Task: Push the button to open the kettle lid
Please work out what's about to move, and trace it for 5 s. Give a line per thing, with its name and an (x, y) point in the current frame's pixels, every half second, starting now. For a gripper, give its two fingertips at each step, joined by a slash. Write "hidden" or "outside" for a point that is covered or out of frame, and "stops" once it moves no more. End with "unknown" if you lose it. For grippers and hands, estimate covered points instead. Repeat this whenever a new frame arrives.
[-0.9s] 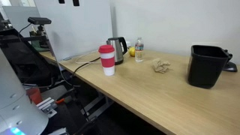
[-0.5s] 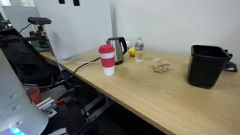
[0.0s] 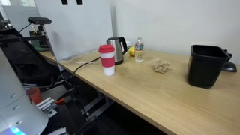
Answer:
gripper: (81, 4)/(67, 5) (83, 6)/(70, 6) (83, 6)/(70, 6) (83, 6)/(70, 6) (92, 13)/(82, 13) (106, 22)/(99, 22) (111, 28)/(108, 28) (110, 31)/(110, 31) (113, 35)/(112, 35) (113, 36)/(113, 36) (114, 37)/(114, 37)

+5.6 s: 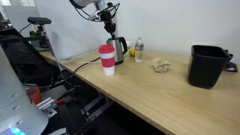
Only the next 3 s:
black kettle lid: (113, 39) (115, 33) stops
gripper: (114, 38)/(114, 38) (116, 28)/(116, 28) (113, 20)/(113, 20) (102, 16)/(102, 16) (94, 18)/(94, 18) (90, 21)/(90, 21) (89, 21)/(89, 21)

